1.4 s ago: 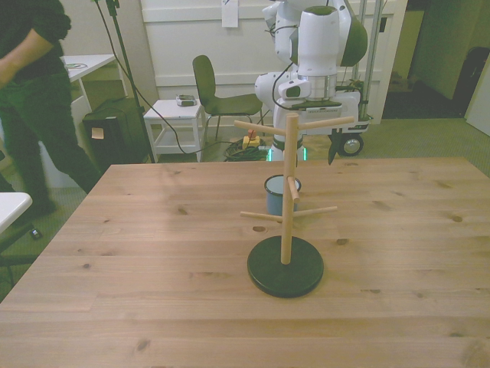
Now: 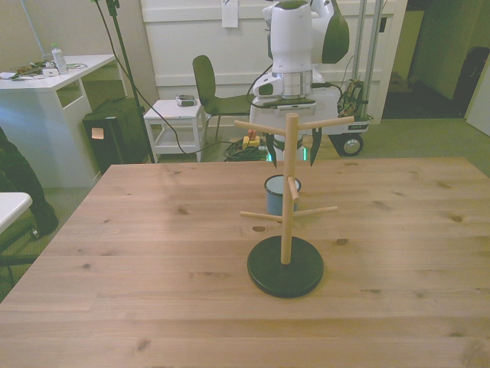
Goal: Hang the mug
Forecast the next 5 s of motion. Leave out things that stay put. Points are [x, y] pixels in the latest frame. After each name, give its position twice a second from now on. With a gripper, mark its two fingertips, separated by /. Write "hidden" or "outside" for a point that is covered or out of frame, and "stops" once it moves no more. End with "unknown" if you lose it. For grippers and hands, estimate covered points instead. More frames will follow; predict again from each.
blue enamel mug: [283, 196] [283, 196] [283, 196] [283, 196] [283, 196] [284, 196] [286, 197] [287, 196] [289, 188] [304, 184] [321, 184]
gripper: [281, 162]/[313, 161] [280, 171]/[312, 169] [288, 179]/[321, 177] [297, 187]/[329, 185] [298, 191]/[331, 189] [301, 193]/[322, 192] [305, 196]/[310, 195] [306, 195]/[306, 195] [311, 185]/[311, 185] [330, 185]/[330, 185] [347, 185]/[347, 185]

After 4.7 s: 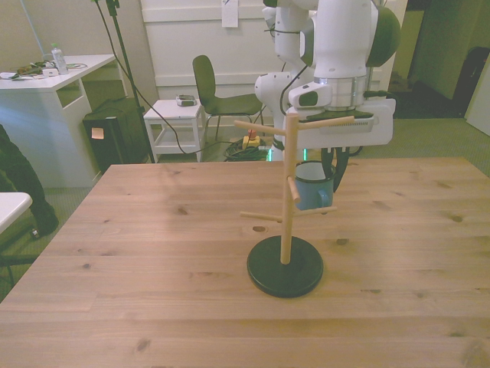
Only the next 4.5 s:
blue enamel mug: [313, 186] [327, 183] [344, 156] [354, 131] [349, 115] [334, 113] [316, 113] [305, 126] [328, 159] [322, 158]
gripper: [338, 184]/[338, 184] [353, 181]/[353, 181] [372, 152]/[372, 152] [383, 125]/[383, 125] [378, 110]/[378, 110] [363, 109]/[363, 109] [341, 111]/[341, 111] [330, 114]/[330, 114] [322, 111]/[331, 111] [340, 120]/[361, 119]

